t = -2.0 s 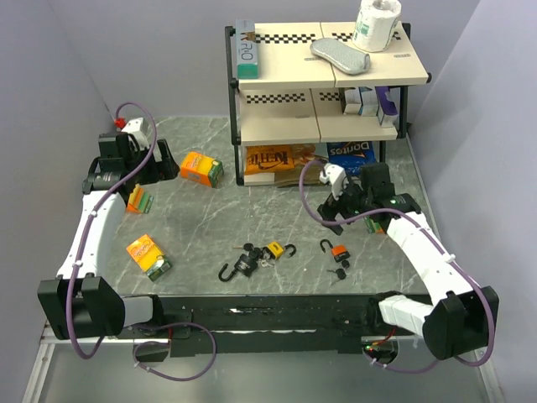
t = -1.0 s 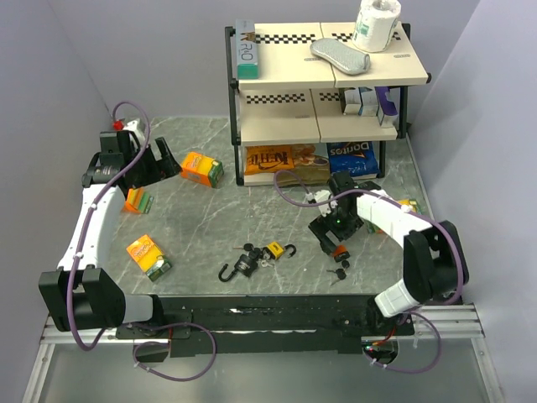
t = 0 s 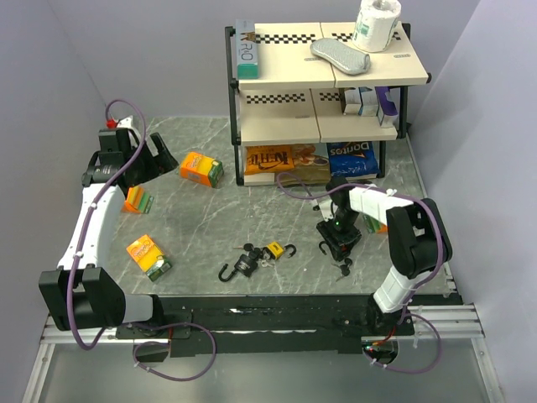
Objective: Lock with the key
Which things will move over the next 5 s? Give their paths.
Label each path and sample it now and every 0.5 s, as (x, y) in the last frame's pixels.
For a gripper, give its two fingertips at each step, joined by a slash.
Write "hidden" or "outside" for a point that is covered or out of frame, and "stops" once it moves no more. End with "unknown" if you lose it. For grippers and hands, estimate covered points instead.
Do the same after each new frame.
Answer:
orange padlock: (333, 250) (301, 229) (272, 211) (266, 221) (267, 222) (268, 222) (268, 222) (268, 224) (267, 222) (260, 207) (256, 193)
black-headed keys: (344, 269) (318, 245) (294, 225) (288, 233) (287, 236) (287, 236) (287, 236) (288, 238) (285, 236) (274, 222) (274, 207)
robot's left gripper: (151, 174)/(177, 163) (188, 178)/(204, 177) (230, 197)/(234, 220) (253, 211)/(253, 231) (257, 218)/(257, 228) (257, 219)/(257, 227) (257, 219)/(257, 226) (257, 218)/(257, 225) (258, 223)/(258, 223) (247, 201)/(247, 201) (243, 186)/(243, 186)
robot's right gripper: (336, 258)/(347, 252) (310, 225)/(317, 217) (278, 225)/(279, 213) (273, 232)/(274, 219) (272, 234)/(273, 221) (272, 234)/(272, 220) (272, 234)/(272, 221) (273, 236)/(273, 223) (273, 236)/(273, 222) (279, 224)/(281, 198) (272, 203)/(274, 174)

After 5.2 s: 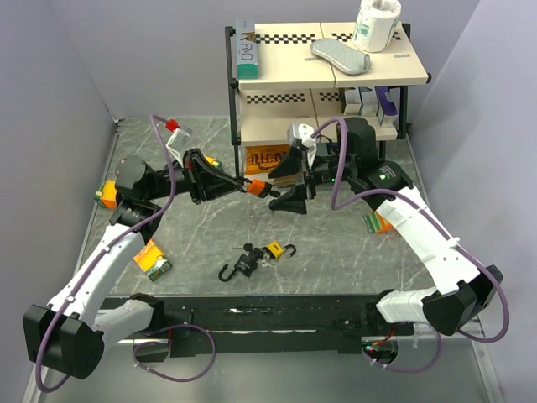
orange padlock: (255, 187) (254, 183) (253, 183) (254, 190) (255, 197) (257, 200) (260, 202) (262, 205) (256, 203) stops
black-headed keys: (274, 201) hidden (277, 202) (278, 207) (279, 212) (280, 213) (282, 214) (283, 216) (279, 216) (271, 215) (273, 215)
robot's left gripper: (242, 184)/(242, 184) (241, 180)/(241, 181) (241, 179)/(241, 179) (230, 167)/(234, 186) (240, 196)/(240, 205) (243, 201)/(243, 202) (251, 207)/(251, 208) (256, 208)/(256, 210) (241, 200)/(241, 201) (239, 205)/(239, 206) (243, 206)/(243, 207)
robot's right gripper: (269, 206)/(268, 177) (259, 204)/(258, 183) (255, 193)/(255, 185) (258, 202)/(257, 194) (259, 207)/(258, 199) (259, 209)/(258, 201) (260, 212)/(259, 205) (260, 214)/(260, 208) (265, 207)/(264, 186) (273, 208)/(272, 194) (271, 209)/(270, 202)

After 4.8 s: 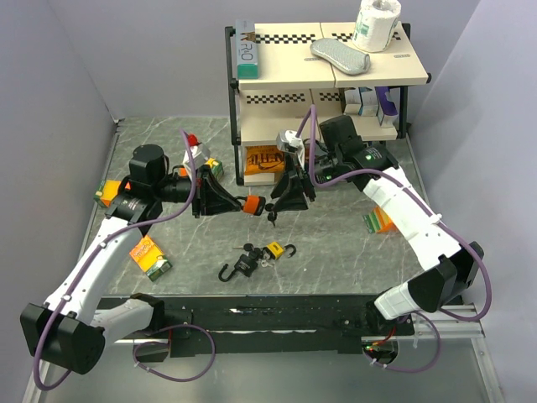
orange padlock: (252, 204) (255, 205) (250, 201) (248, 202) (247, 204) (252, 211) (260, 221) (262, 220) (263, 219) (278, 208) (304, 208)
black-headed keys: (271, 214) (275, 217) (315, 219) (331, 218) (339, 215) hidden hidden hidden hidden hidden (342, 214)
robot's left gripper: (240, 206)/(240, 207) (243, 205)/(243, 206) (238, 201)/(238, 202) (236, 204)/(237, 205) (235, 206)/(235, 207) (246, 217)/(246, 218) (251, 223)/(252, 223) (253, 224)/(253, 224) (254, 222)/(254, 222) (247, 216)/(253, 217) (232, 201)/(244, 203)
robot's right gripper: (272, 210)/(270, 197) (272, 208)/(272, 208) (311, 208)/(311, 208) (341, 210)/(341, 210) (339, 207)/(346, 206) (326, 207)/(339, 199) (280, 225)/(288, 200) (264, 233)/(267, 204) (264, 233)/(266, 212) (272, 224)/(277, 209) (314, 219)/(327, 215)

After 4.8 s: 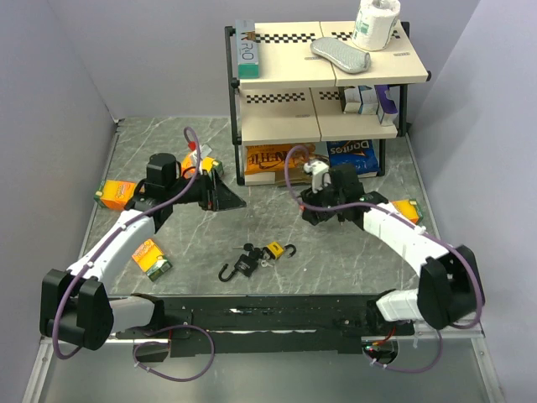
yellow padlock: (279, 250) (279, 250) (279, 250) (279, 250) (279, 250) (279, 250) (279, 250) (277, 238) (267, 201) (248, 165) (231, 164)
robot's left gripper: (236, 202)/(246, 204) (229, 203)/(243, 205) (226, 204)/(241, 208) (217, 196)/(235, 204) (208, 195)/(225, 205) (205, 200)/(219, 206) (205, 201)/(218, 206) (204, 199)/(217, 203) (204, 181)/(216, 185) (213, 197)/(222, 197) (219, 181)/(225, 180)
robot's right gripper: (303, 217)/(314, 209) (315, 220)/(328, 218) (312, 221)/(331, 220) (299, 219)/(318, 213) (283, 251)/(280, 227) (277, 259)/(265, 237) (279, 262)/(266, 245) (277, 257)/(271, 246) (264, 191)/(269, 183) (239, 150)/(249, 154) (224, 158)/(235, 163)

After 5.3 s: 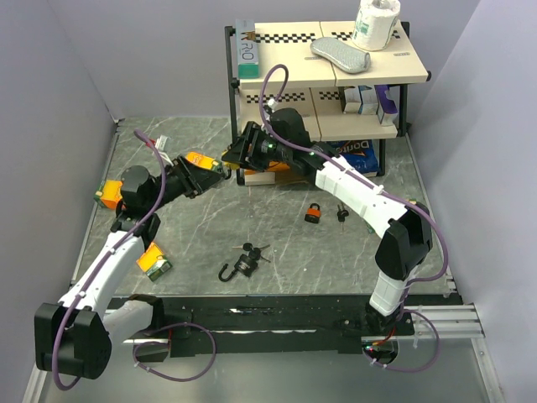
yellow padlock: (228, 165) (227, 172) (228, 172) (228, 175) (235, 191) (249, 220) (251, 225) (251, 227) (254, 214) (247, 208) (246, 211)
robot's left gripper: (221, 176)/(225, 174) (222, 175)/(225, 173) (225, 174)/(227, 172) (226, 178)/(226, 178) (231, 197)/(231, 197) (243, 224)/(243, 224) (244, 227)/(244, 227) (246, 227)/(246, 227) (209, 180)/(218, 192) (219, 199)/(227, 228) (223, 197)/(228, 212)
robot's right gripper: (223, 158)/(234, 164) (222, 164)/(232, 169) (220, 165)/(231, 170) (221, 167)/(233, 172) (264, 194)/(273, 173) (270, 231)/(262, 198) (262, 239)/(251, 209) (257, 233)/(252, 223) (258, 218)/(256, 210) (248, 208)/(247, 205) (247, 211)/(246, 208)

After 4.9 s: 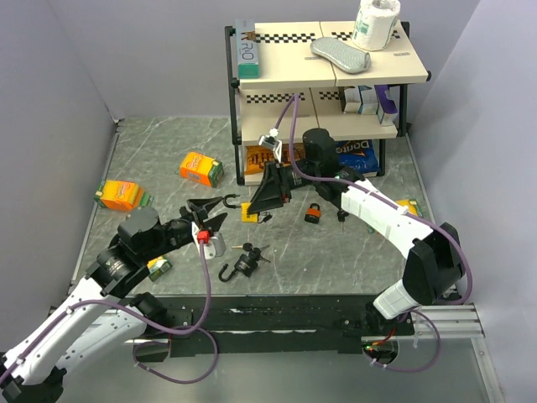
yellow padlock: (246, 210) (245, 214) (245, 218) (251, 221) (255, 221) (257, 219) (256, 213) (255, 212) (254, 212) (253, 211) (248, 216)
robot's left gripper: (223, 198)/(227, 212) (230, 202)/(234, 215) (235, 214)/(235, 214) (242, 220)/(242, 221) (246, 221)/(246, 221) (249, 222)/(249, 222) (240, 206)/(243, 224) (243, 218)/(243, 219) (246, 218)/(246, 219) (249, 217)/(249, 218) (238, 221)/(238, 221)
robot's right gripper: (247, 210)/(247, 208) (246, 213)/(245, 211) (246, 218)/(246, 210) (261, 223)/(257, 200) (265, 239)/(257, 212) (260, 232)/(257, 223) (258, 222)/(256, 213) (257, 221)/(254, 212) (253, 223)/(250, 213) (251, 222)/(249, 213) (268, 222)/(263, 201)

